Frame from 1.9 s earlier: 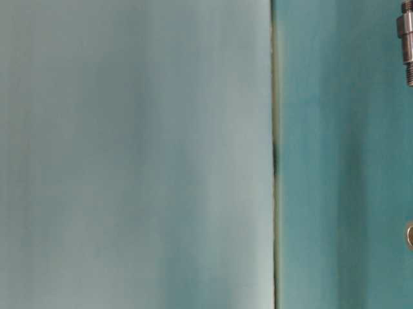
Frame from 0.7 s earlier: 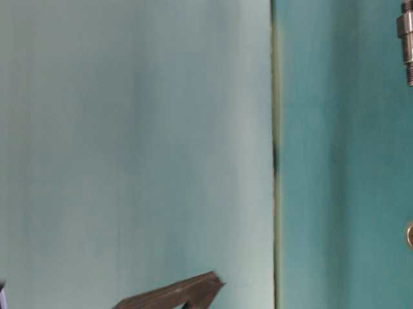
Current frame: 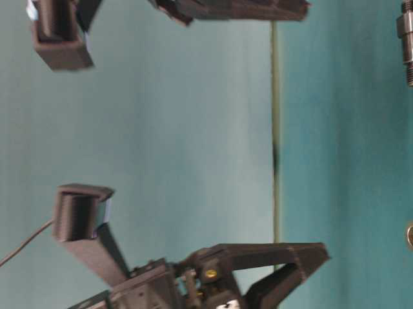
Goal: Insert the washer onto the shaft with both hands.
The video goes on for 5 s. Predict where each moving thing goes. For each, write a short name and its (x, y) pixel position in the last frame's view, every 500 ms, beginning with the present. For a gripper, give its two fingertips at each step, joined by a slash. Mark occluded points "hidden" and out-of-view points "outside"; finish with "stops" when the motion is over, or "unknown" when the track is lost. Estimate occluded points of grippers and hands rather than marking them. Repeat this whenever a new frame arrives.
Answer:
left gripper: (328, 257)/(322, 245) (360, 240)/(354, 228) (373, 239)/(344, 225) (400, 252)/(360, 234) (412, 249)/(389, 232) (412, 245)/(397, 229) (412, 241)/(405, 227) (412, 238)/(408, 226) (412, 233)/(410, 225) stops
right gripper: (308, 5)/(305, 15) (346, 16)/(342, 27) (369, 19)/(336, 41) (394, 15)/(349, 43) (412, 13)/(378, 41) (412, 13)/(387, 41) (412, 13)/(396, 41) (412, 14)/(398, 39) (412, 22)/(407, 32) stops

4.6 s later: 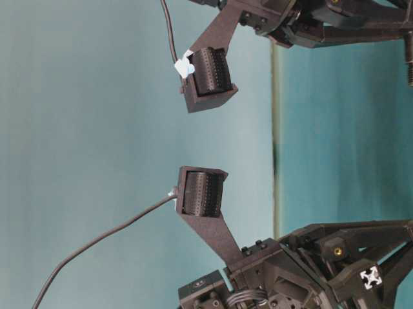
threaded metal shaft: (410, 42) (408, 43) (407, 43) (390, 39) (353, 58) (335, 59) (312, 71) (299, 81) (294, 86) (291, 89) (291, 93)
metal ring washer: (412, 236) (411, 237) (411, 238) (373, 240) (328, 234) (299, 215) (271, 179) (262, 157) (266, 144) (271, 132) (281, 122)
left gripper: (412, 233)/(410, 225) (412, 235)/(410, 227) (412, 237)/(409, 229) (381, 239)/(368, 229) (338, 233)/(321, 222) (307, 211)/(290, 203) (274, 172)/(262, 166) (262, 146)/(255, 143) (264, 132)/(260, 130) (269, 120)/(266, 119) (278, 109)/(277, 110)
right gripper: (412, 24)/(409, 32) (412, 24)/(409, 33) (412, 24)/(408, 34) (405, 21)/(397, 30) (375, 41)/(366, 49) (360, 41)/(350, 50) (339, 55)/(329, 61) (325, 66)/(315, 72) (321, 71)/(309, 77) (317, 75)/(305, 80) (317, 79)/(304, 84)

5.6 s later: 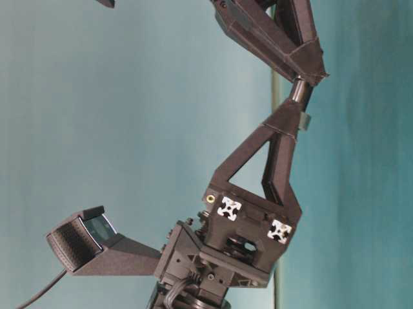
threaded metal shaft: (301, 92) (297, 103) (301, 102) (307, 98) stops
metal ring washer: (294, 117) (292, 107) (298, 105) (302, 100) (306, 101) stops
left gripper: (294, 102)/(292, 105) (292, 89)/(291, 95) (298, 87)/(296, 93) (304, 83)/(301, 88) (271, 91)/(267, 92) (243, 119)/(237, 115) (265, 209)/(250, 197) (275, 245)/(255, 230) stops
right gripper: (325, 77)/(312, 83) (313, 88)/(301, 93) (319, 87)/(306, 92) (325, 84)/(312, 88) stops

